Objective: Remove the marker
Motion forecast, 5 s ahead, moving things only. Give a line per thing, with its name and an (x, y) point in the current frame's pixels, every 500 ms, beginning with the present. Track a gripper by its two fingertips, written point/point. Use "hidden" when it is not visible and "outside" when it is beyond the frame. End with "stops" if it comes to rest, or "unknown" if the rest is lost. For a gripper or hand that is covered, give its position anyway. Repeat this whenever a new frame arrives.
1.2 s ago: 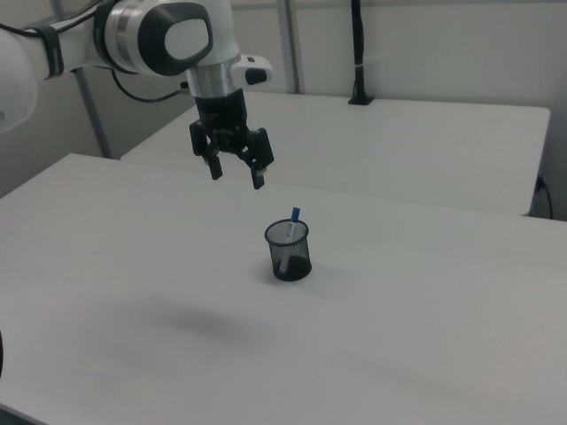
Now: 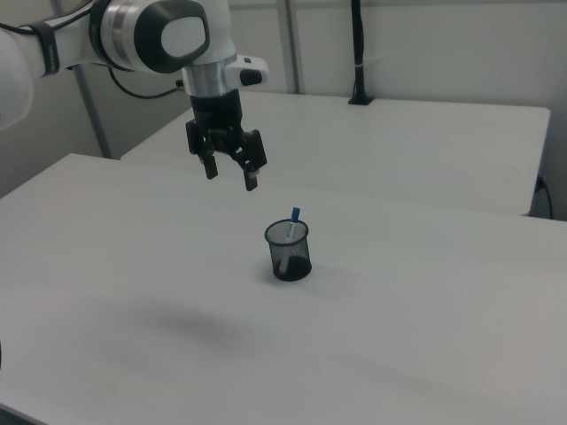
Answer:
white marker with blue cap: (290, 240) (290, 240) (290, 240) (290, 240) (290, 240) (292, 230) (295, 215) (271, 194) (246, 232) (222, 297) (216, 318)
gripper: (252, 189)/(216, 178) (250, 192)/(214, 182) (273, 194)/(238, 185) (304, 206)/(274, 200) (311, 218)/(286, 214) (306, 219)/(297, 217) (305, 195)/(298, 194) (296, 147)/(289, 146) (232, 202)/(225, 201) (226, 270)/(218, 268) (236, 295)/(220, 293)

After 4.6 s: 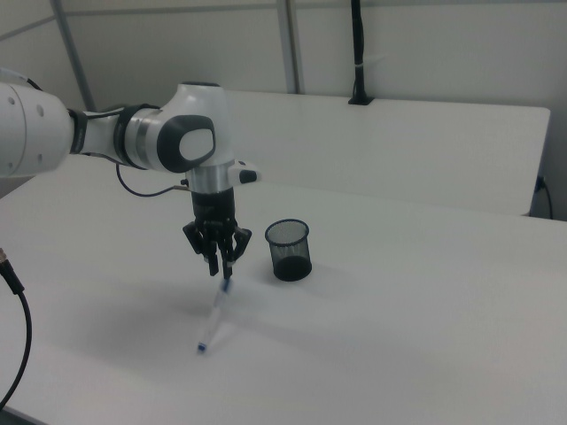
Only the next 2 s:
gripper: (229, 277)/(217, 275) (239, 297)/(222, 294) (244, 252)/(214, 248) (204, 186)/(167, 178) (202, 192)/(166, 184)

